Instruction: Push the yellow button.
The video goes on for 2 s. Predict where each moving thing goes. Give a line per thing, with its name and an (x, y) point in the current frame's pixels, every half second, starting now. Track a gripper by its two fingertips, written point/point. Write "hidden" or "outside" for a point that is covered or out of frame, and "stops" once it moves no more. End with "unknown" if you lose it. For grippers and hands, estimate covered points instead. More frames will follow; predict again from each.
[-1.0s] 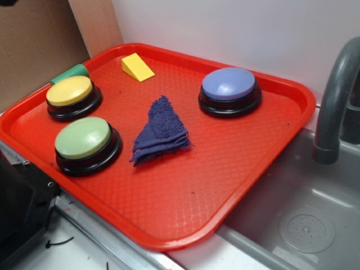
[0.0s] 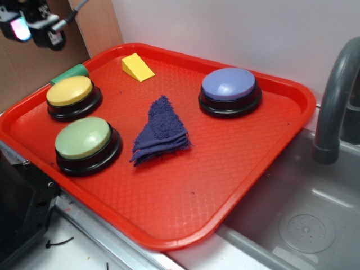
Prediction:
robot's right gripper: (32, 41)/(60, 47) (57, 80)/(82, 91) (60, 87)/(84, 98) (53, 81)/(79, 91) (43, 62)/(70, 72)

